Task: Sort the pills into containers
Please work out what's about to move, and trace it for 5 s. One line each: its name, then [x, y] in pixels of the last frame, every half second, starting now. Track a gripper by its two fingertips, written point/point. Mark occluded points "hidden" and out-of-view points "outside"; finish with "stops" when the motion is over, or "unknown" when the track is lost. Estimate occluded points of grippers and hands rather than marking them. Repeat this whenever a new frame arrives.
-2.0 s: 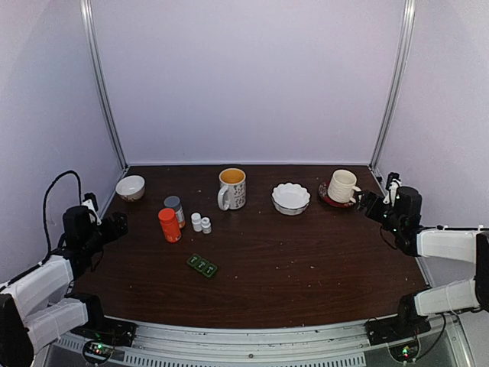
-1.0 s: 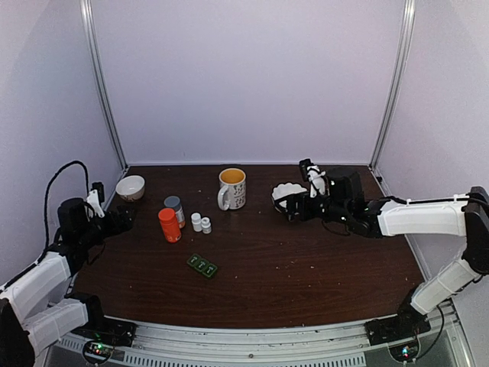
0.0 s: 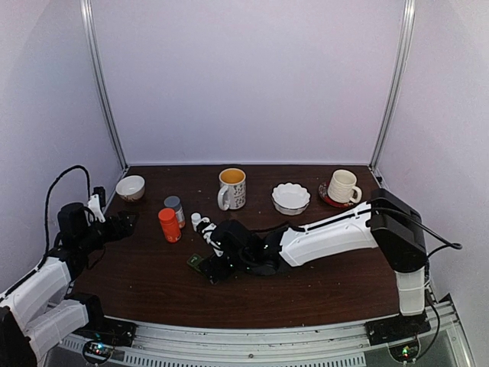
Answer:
green pill organizer: [202, 265] [203, 265] [211, 258] [228, 244] [242, 228] [239, 222] [235, 215] [231, 212] [231, 217] stops
robot's left gripper: [118, 219]/[138, 214] [119, 220]/[138, 215] [122, 221]/[141, 216] [166, 209]/[181, 212] [171, 195]/[191, 217] [197, 195]/[217, 224] [204, 191]/[222, 217] [216, 196]/[228, 217] [223, 205]/[230, 218] stops
robot's right gripper: [201, 268]/[224, 249] [200, 273]/[216, 257] [211, 270]/[221, 259] [234, 255]/[244, 242] [242, 231]/[255, 225] [236, 230]/[245, 236] [237, 212]/[243, 225] [234, 212]/[240, 225] [232, 215]/[239, 229] [232, 216]/[239, 229] [235, 204]/[246, 228]

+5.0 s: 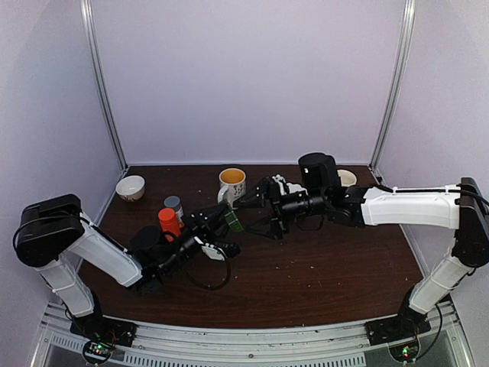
green pill organizer: [231, 216] [205, 202] [212, 200] [225, 206] [228, 211] [230, 213] [234, 215] [254, 224] [263, 253] [264, 265] [264, 265]
robot's left gripper: [226, 206]/[232, 217] [204, 193]/[216, 208] [218, 197]/[219, 213] [236, 207]/[233, 220] [237, 210]/[233, 223] [238, 212]/[234, 226] [236, 202]/[229, 234] [198, 200]/[199, 229] [184, 202]/[193, 229] [181, 208]/[192, 233] [183, 213]/[194, 236]
robot's right gripper: [235, 204]/[246, 228] [272, 179]/[285, 183] [268, 208]/[273, 180] [233, 221]/[239, 185] [224, 217]/[231, 187] [219, 218]/[222, 198] [222, 214]/[225, 198] [248, 222]/[253, 207] [254, 258]/[260, 246] [250, 272]/[265, 247] [266, 253]/[288, 230]

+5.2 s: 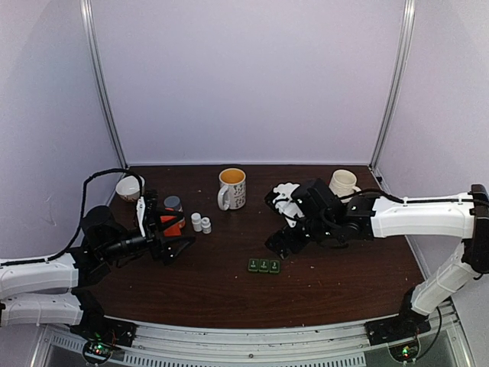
green pill organizer: [264, 265] [264, 265] [264, 265] [263, 265] [256, 238] [246, 213] [237, 207] [236, 209] [241, 221] [251, 242] [248, 245]
robot's left gripper: [183, 214]/[194, 237] [180, 211]/[192, 233] [180, 211]/[191, 234] [180, 212]/[192, 234] [183, 213]/[195, 233] [197, 192]/[202, 205] [220, 184]/[224, 196] [229, 187]/[231, 197] [208, 186]/[213, 215] [209, 196]/[209, 230] [229, 214]/[226, 244]
robot's right gripper: [266, 245]/[289, 224] [265, 269]/[276, 248] [263, 275]/[268, 255] [265, 274]/[268, 261] [260, 259]/[264, 247] [244, 222]/[249, 215] [237, 214]/[241, 209] [235, 218]/[240, 211] [241, 232]/[246, 223] [253, 254]/[258, 244] [248, 255]/[253, 243]

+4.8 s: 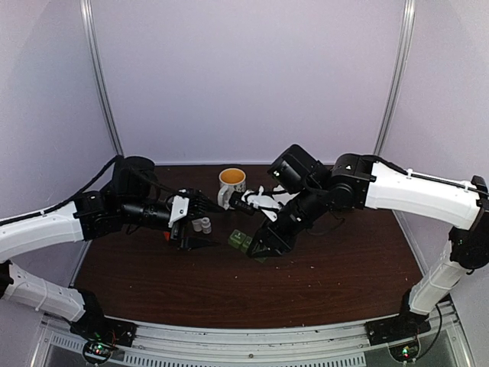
green pill organizer: [248, 245] [247, 245] [242, 247] [240, 246] [240, 247] [242, 243] [244, 239] [242, 240] [248, 237] [240, 218] [237, 216]
robot's left gripper: [224, 211]/[220, 244] [234, 220]/[231, 243] [234, 222]/[228, 252] [232, 228]/[227, 254] [231, 232]/[228, 250] [233, 231]/[232, 247] [234, 224]/[234, 239] [234, 208]/[236, 233] [216, 200]/[218, 232] [219, 194]/[224, 218] [230, 196]/[234, 214]
robot's right gripper: [250, 255]/[255, 245] [248, 256]/[253, 244] [244, 257]/[249, 245] [242, 256]/[247, 244] [243, 257]/[247, 245] [245, 255]/[251, 242] [246, 251]/[252, 237] [246, 252]/[252, 238] [249, 250]/[256, 237] [239, 227]/[246, 216] [238, 226]/[245, 215]

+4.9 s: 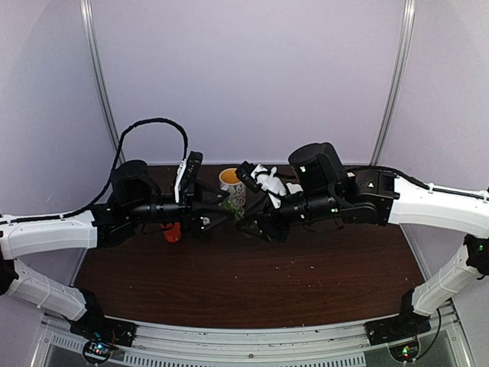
robot's left gripper: [229, 196]/[233, 215] [235, 200]/[236, 212] [234, 195]/[234, 217] [235, 196]/[233, 214] [235, 201]/[234, 210] [236, 199]/[236, 207] [237, 198]/[237, 207] [239, 203]/[239, 211] stops
robot's right gripper: [238, 226]/[245, 215] [238, 228]/[245, 217] [237, 231]/[245, 220] [235, 226]/[242, 215] [233, 227]/[243, 212] [238, 220]/[249, 206] [238, 219]/[249, 207] [237, 217]/[248, 205] [236, 220]/[248, 206] [250, 209]/[261, 197] [253, 211]/[269, 195]

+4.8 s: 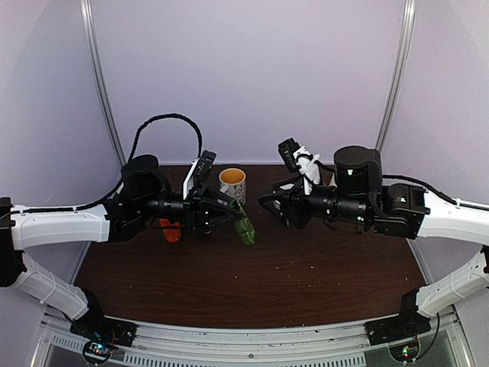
green pill organizer: [241, 221] [242, 212] [242, 211] [242, 210] [243, 208] [245, 206] [247, 205] [251, 204] [253, 203] [253, 224] [248, 215]
robot's left gripper: [242, 207]/[240, 215] [240, 198]/[242, 204] [238, 200]/[241, 204] [238, 199]/[241, 203] [239, 196]/[243, 200] [240, 196]/[245, 200] [243, 196]/[248, 200] [246, 195]/[250, 199] [250, 196]/[253, 200] [254, 218]/[255, 223] [249, 205]/[250, 211]
robot's right gripper: [259, 200]/[273, 188] [249, 219]/[262, 206] [245, 214]/[256, 204] [240, 213]/[250, 205] [246, 208]/[251, 204] [249, 206]/[253, 203] [253, 205]/[257, 203] [257, 204]/[260, 202] [266, 197]/[270, 195] [284, 193]/[303, 188] [259, 222]/[276, 208]

